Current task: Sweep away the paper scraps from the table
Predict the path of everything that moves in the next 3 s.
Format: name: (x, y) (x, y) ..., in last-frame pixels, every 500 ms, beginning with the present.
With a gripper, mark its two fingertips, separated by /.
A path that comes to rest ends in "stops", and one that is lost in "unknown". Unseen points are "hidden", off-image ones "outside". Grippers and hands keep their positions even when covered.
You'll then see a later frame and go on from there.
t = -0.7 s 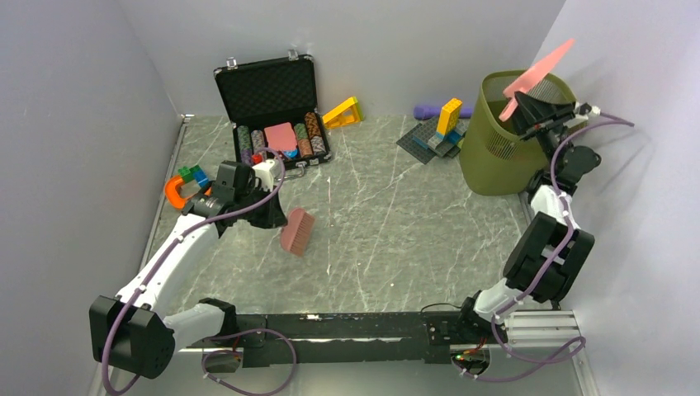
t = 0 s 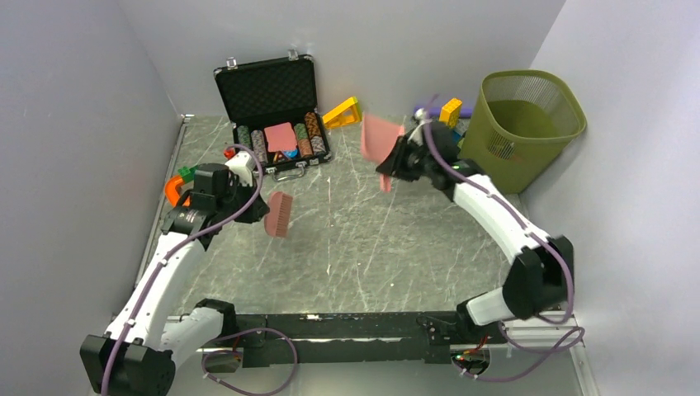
pink dustpan: (382, 142) (387, 176) stops
pink hand brush: (276, 213) (271, 211) (277, 212) (318, 205) (336, 217) stops
robot's left gripper: (267, 208)/(268, 208) (262, 206)/(264, 207) (268, 207)/(269, 207) (306, 193)/(309, 192) (277, 185)/(304, 181) (262, 216)/(288, 214) (263, 222)/(289, 219)
robot's right gripper: (379, 170)/(386, 172) (388, 196)/(395, 195) (382, 190)/(412, 187) (396, 188)/(429, 188) (399, 185)/(432, 186) (412, 201)/(444, 204) (411, 211)/(441, 215)

